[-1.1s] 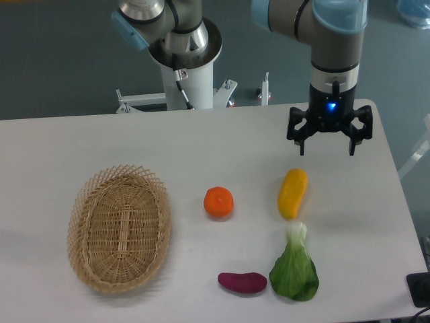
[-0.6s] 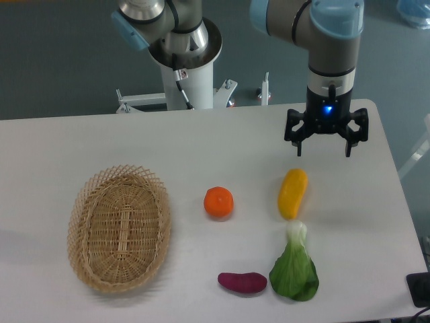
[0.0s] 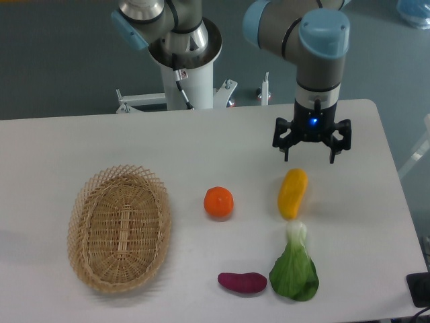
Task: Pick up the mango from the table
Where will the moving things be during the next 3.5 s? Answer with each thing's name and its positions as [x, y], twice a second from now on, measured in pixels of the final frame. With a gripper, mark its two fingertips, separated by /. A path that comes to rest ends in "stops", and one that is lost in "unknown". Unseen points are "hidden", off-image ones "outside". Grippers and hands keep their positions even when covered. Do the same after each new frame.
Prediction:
gripper: [330, 160]/[288, 158] [311, 175]/[274, 166] [310, 189]/[276, 180] [309, 190]/[275, 181] [303, 190]/[277, 184] [305, 189]/[287, 185] [314, 186]/[292, 184] [306, 179]/[282, 180]

